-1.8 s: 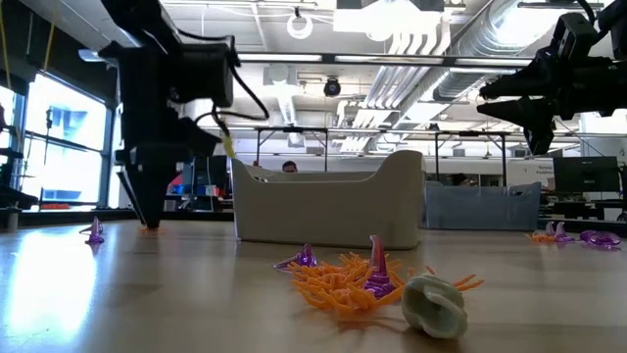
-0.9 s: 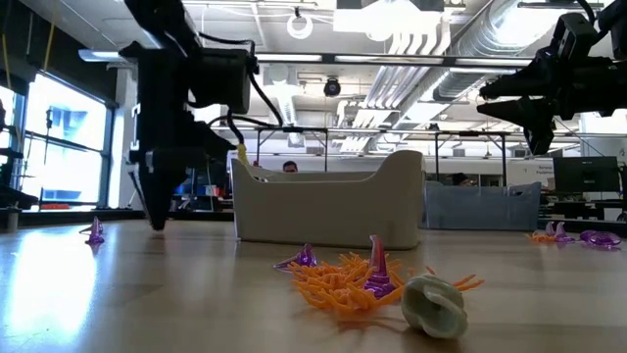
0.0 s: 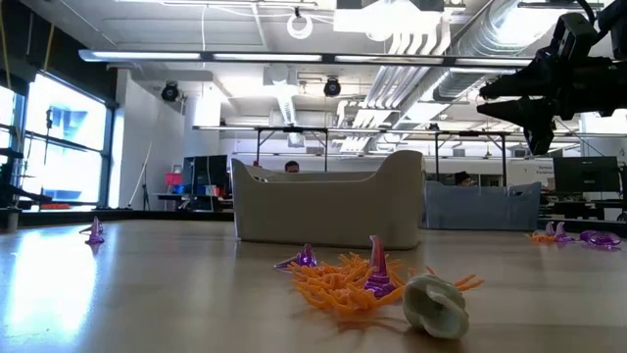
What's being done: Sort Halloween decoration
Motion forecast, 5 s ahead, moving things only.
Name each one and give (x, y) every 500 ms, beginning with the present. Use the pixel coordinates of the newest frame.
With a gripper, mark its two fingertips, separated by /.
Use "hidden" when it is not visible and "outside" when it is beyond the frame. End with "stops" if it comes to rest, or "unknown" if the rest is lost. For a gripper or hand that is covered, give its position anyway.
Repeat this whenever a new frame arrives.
robot's left gripper: outside outside outside outside (134, 122)/(145, 117) (167, 174)/(177, 174) (277, 182)/(287, 176) (318, 179)/(328, 173) (335, 167)/(343, 165) (340, 192)/(350, 188) (326, 200)/(337, 198)

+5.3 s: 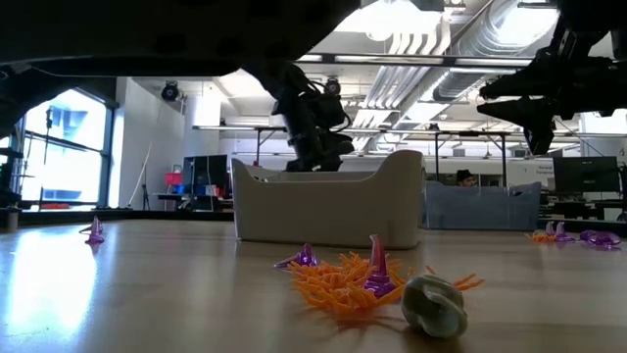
robot's left gripper: (324, 201)/(334, 198) (328, 215)/(339, 210) (331, 214)/(342, 207) (325, 217)/(337, 209) (326, 216)/(335, 210) (326, 214)/(336, 207) (324, 212)/(333, 206) (328, 216)/(334, 210) (327, 217)/(334, 211) (318, 218)/(321, 214) (322, 211)/(318, 213)

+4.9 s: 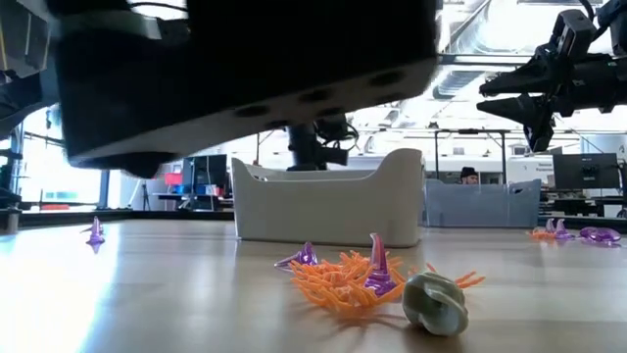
robot's left gripper: (320, 211)/(317, 213) (327, 210)/(320, 212) (316, 216)/(309, 217) (320, 217)/(313, 217) (313, 221)/(311, 221) (313, 221)/(313, 221) (321, 204)/(321, 204) (307, 167)/(307, 167) (272, 95)/(272, 95) (119, 81)/(119, 81) outside

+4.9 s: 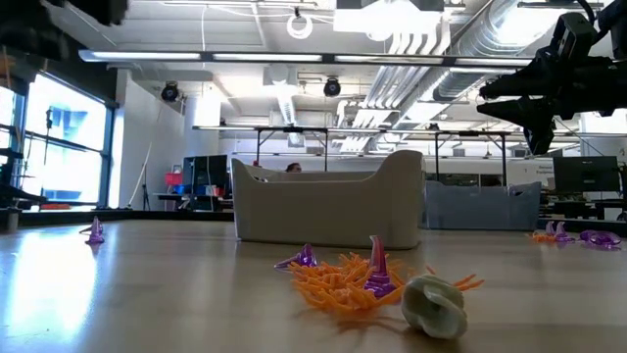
robot's left gripper: outside outside outside (237, 72)/(242, 63) (290, 134)/(300, 119) (329, 156)/(337, 150) (338, 186)/(348, 181) (323, 203)/(329, 200) (329, 211)/(334, 207) (332, 211)/(338, 205) (332, 214)/(339, 206)

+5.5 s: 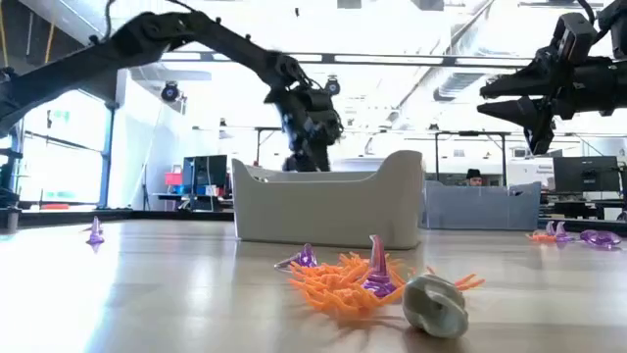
small purple witch hat: (93, 229) (93, 229) (93, 229) (93, 229) (93, 229) (93, 229) (93, 229) (93, 230) (99, 225) (129, 193) (176, 144)
robot's left gripper: (311, 179)/(318, 170) (242, 126)/(247, 118) (123, 137)/(131, 127) (96, 180)/(100, 168) (103, 223)/(110, 217) (98, 234)/(110, 229) (80, 237)/(92, 234) (80, 237)/(87, 236) (106, 227)/(106, 227) (144, 195)/(144, 195) (195, 140)/(195, 140)

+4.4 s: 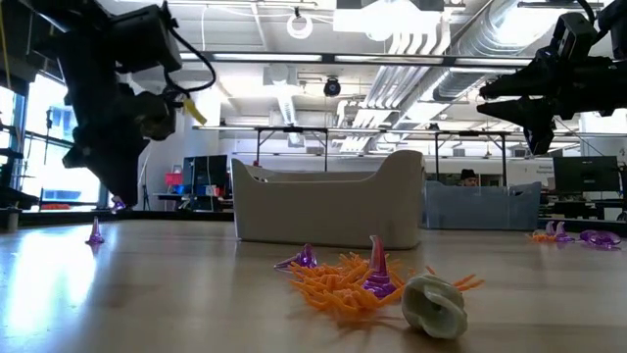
small purple witch hat: (120, 203) (167, 154) (214, 97) (245, 58) (259, 44) (284, 39) (357, 39) (417, 66) (438, 104) (434, 133) (435, 158)
robot's left gripper: (136, 202)/(136, 202) (185, 151)/(185, 151) (229, 89)/(229, 89) (266, 41)/(266, 41) (267, 40)/(267, 40) (283, 38)/(283, 38) (371, 38)/(371, 38) (433, 64)/(433, 64) (441, 101)/(441, 101) (433, 133)/(433, 133) (440, 160)/(440, 160)
robot's right gripper: (480, 94)/(477, 110) (480, 94)/(477, 109) (479, 95)/(477, 110) (476, 86)/(477, 101) (476, 89)/(477, 105) (477, 80)/(476, 97) outside/(498, 12) outside outside/(502, 1) (504, 1)/(494, 21) (498, 13)/(490, 31)

